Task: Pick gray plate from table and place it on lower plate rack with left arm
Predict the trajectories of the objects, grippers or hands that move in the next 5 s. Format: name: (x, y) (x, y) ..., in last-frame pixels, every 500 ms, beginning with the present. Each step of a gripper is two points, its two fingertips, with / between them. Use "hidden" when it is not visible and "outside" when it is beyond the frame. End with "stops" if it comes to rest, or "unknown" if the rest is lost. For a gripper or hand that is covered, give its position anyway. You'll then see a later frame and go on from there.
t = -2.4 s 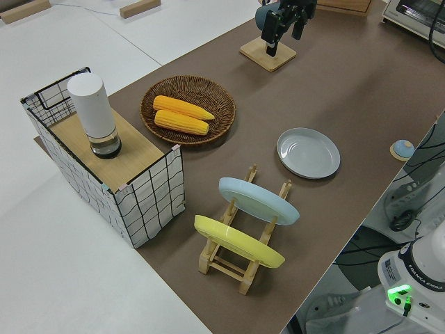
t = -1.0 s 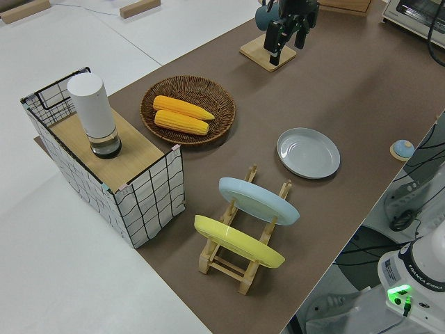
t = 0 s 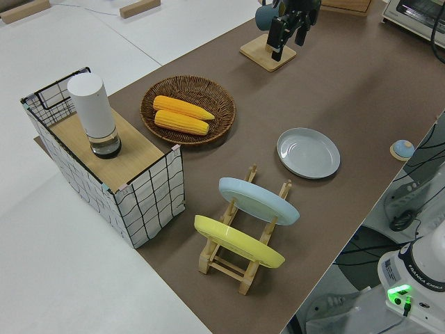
robot gripper: (276, 60)/(299, 45) (270, 80)/(292, 65) (266, 104)/(290, 89) (268, 134)/(294, 121) (270, 145)/(297, 134) (271, 156)/(297, 145) (270, 162)/(296, 151) (270, 164)/(294, 153) (274, 163)/(290, 156) (280, 160)/(283, 157) (280, 158)/(283, 155)

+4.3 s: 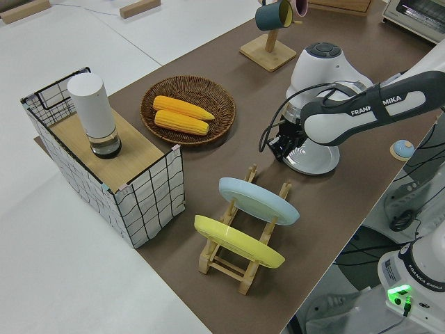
gray plate: (308, 150) (307, 148) (307, 146) (310, 137) (314, 129) (315, 123) (314, 120) (311, 120) (306, 120) (300, 136) (293, 152)
robot gripper: (280, 160)/(283, 157) (280, 159)/(283, 156) (281, 155)/(284, 153) (286, 141)/(290, 138) (292, 127)/(295, 123) (296, 117)/(300, 114) (300, 114)/(303, 111) (304, 111)/(307, 108) (309, 109)/(311, 106) (305, 124)/(307, 120) (300, 138)/(302, 134)

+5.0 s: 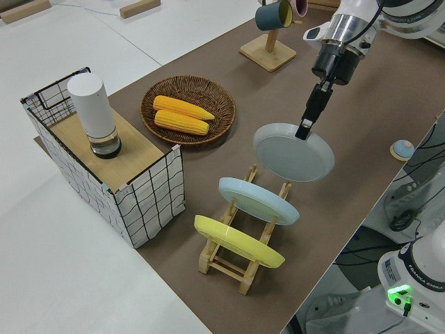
gray plate: (293, 152) (289, 157) (285, 162) (281, 165) (278, 168) (274, 170) stops
robot gripper: (300, 138)/(302, 134) (296, 143)/(298, 140) (292, 148)/(294, 145) (289, 149)/(292, 143) (286, 147)/(293, 136) (284, 146)/(293, 130) (285, 124)/(295, 108) (295, 95)/(304, 79) (302, 71)/(314, 55) (300, 58)/(318, 44) (298, 46)/(322, 33)

